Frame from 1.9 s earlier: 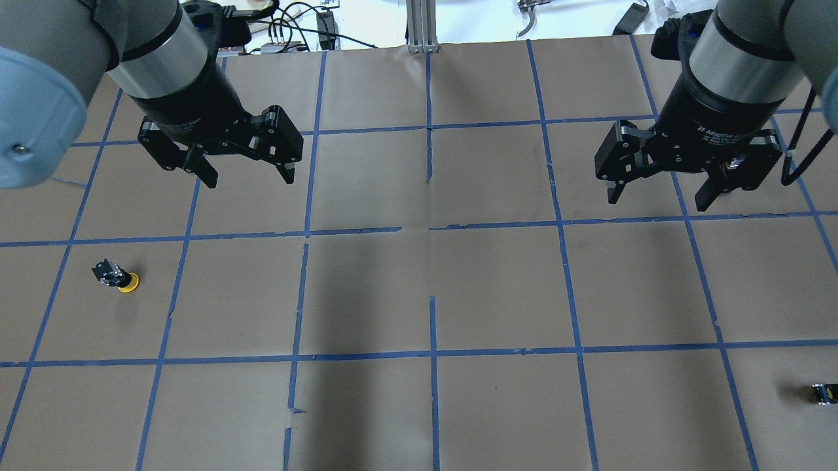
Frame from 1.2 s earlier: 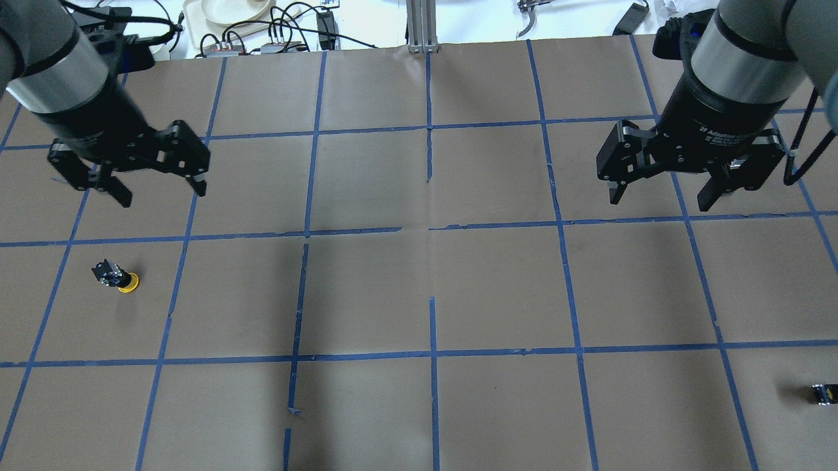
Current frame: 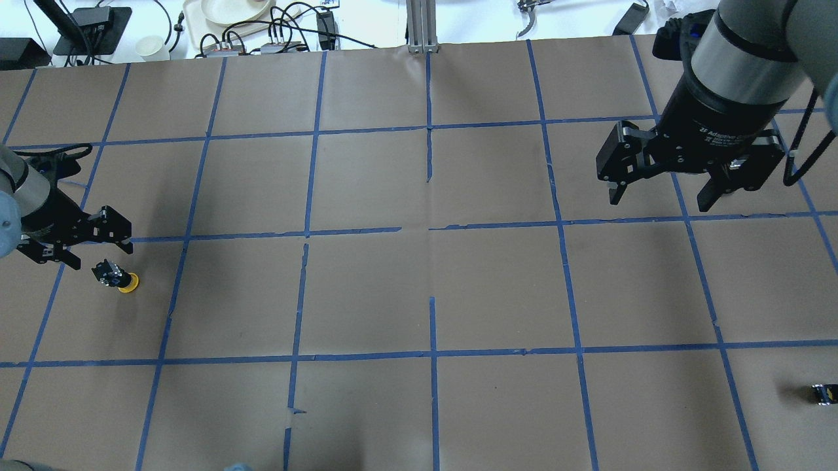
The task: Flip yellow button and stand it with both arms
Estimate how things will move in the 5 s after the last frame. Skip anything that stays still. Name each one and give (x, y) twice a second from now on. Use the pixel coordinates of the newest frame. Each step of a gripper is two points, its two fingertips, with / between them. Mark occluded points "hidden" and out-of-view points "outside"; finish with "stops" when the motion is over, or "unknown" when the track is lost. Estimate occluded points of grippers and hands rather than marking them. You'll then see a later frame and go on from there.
yellow push button: (115, 276) (114, 276) (114, 277) (113, 277) (113, 278) (114, 279) (127, 274) (209, 250) (337, 219) (445, 194) (494, 177)
robot's left gripper: (82, 264)/(130, 249) (91, 270)/(132, 257) (91, 275)/(130, 262) (85, 274)/(125, 261) (76, 276)/(119, 263) (89, 278)/(117, 269) (102, 271)/(119, 266) (180, 255)/(192, 244) (317, 228)/(322, 211) (428, 204)/(428, 183) (476, 193)/(474, 168)
robot's right gripper: (616, 198)/(699, 205) (617, 198)/(700, 205) (617, 197)/(700, 203) (617, 197)/(700, 203) (605, 186)/(686, 195) stops

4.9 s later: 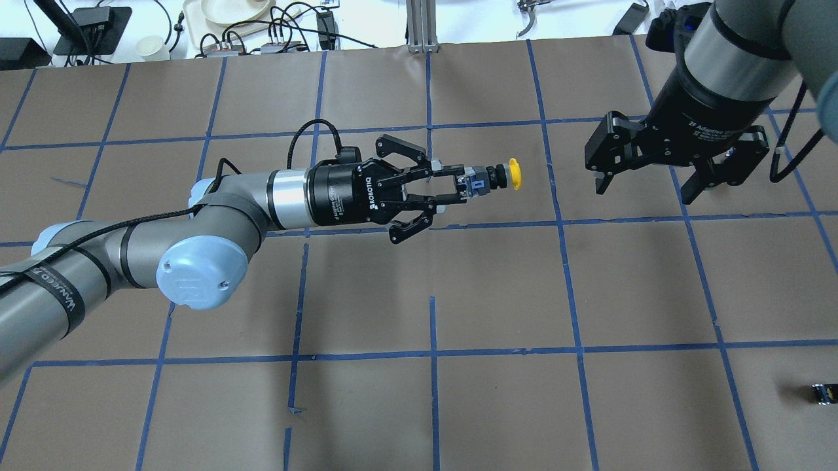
yellow push button: (490, 178) (503, 174) (504, 174) (504, 174) (506, 173) (508, 171) (509, 170) (509, 170) (510, 169) (515, 165) (550, 160)
robot's left gripper: (468, 195)/(466, 171) (481, 192)/(479, 167) (482, 191)/(479, 166) (483, 191)/(480, 166) (483, 190)/(481, 165) (486, 188)/(483, 163) (486, 188)/(484, 162) (486, 187)/(484, 162) (487, 187)/(484, 160) (480, 187)/(473, 115) (460, 176)/(478, 102)
robot's right gripper: (602, 189)/(682, 198) (584, 170)/(661, 189) (564, 110)/(627, 157) (541, 115)/(583, 179) (528, 131)/(564, 198) (524, 143)/(557, 205) (521, 155)/(542, 198) (520, 155)/(535, 187) (521, 154)/(535, 184) (525, 152)/(538, 181) (566, 143)/(583, 171)

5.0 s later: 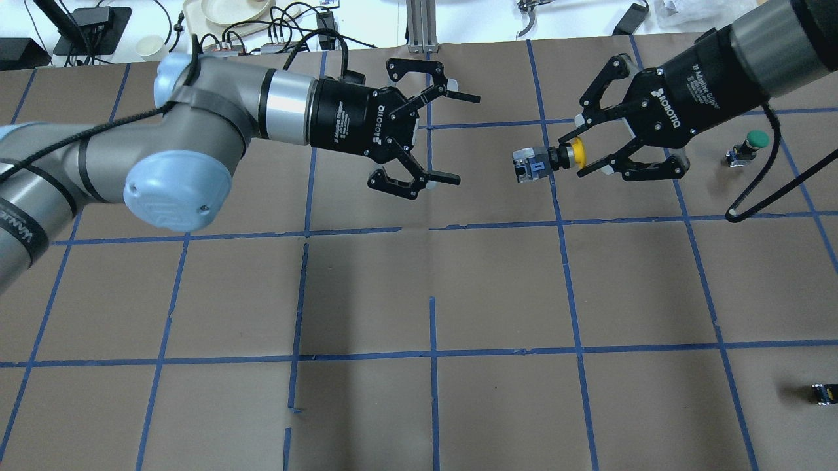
yellow push button: (549, 160) (619, 186) (684, 204) (737, 220) (771, 236) (795, 253) (795, 254) (796, 255) (784, 258) stops
robot's left gripper: (460, 176)/(479, 103) (379, 167)/(422, 112) (258, 168)/(323, 144) (219, 163)/(288, 161) (218, 154)/(286, 157) (217, 152)/(285, 155) (214, 152)/(282, 154) (213, 152)/(281, 154) stops
robot's right gripper: (565, 143)/(582, 171) (627, 167)/(653, 182) (691, 182)/(715, 181) (748, 202)/(766, 188) (789, 228)/(801, 209) (806, 248)/(815, 227) (808, 256)/(816, 237) (811, 253)/(820, 233) (797, 255)/(806, 236) (798, 255)/(811, 228) (808, 258)/(834, 217)

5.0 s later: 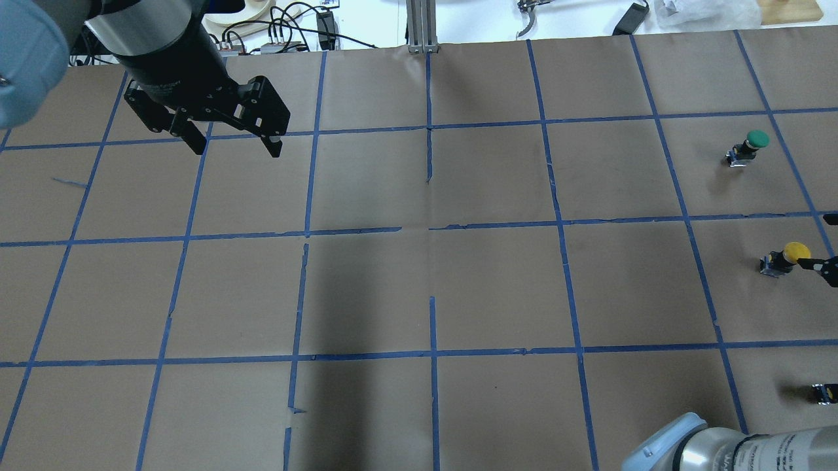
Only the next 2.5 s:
robot's right gripper: (808, 258)/(833, 217) (823, 251)/outside (811, 219)/outside (729, 176)/(799, 185) (610, 193)/(686, 209) (602, 204)/(679, 211)

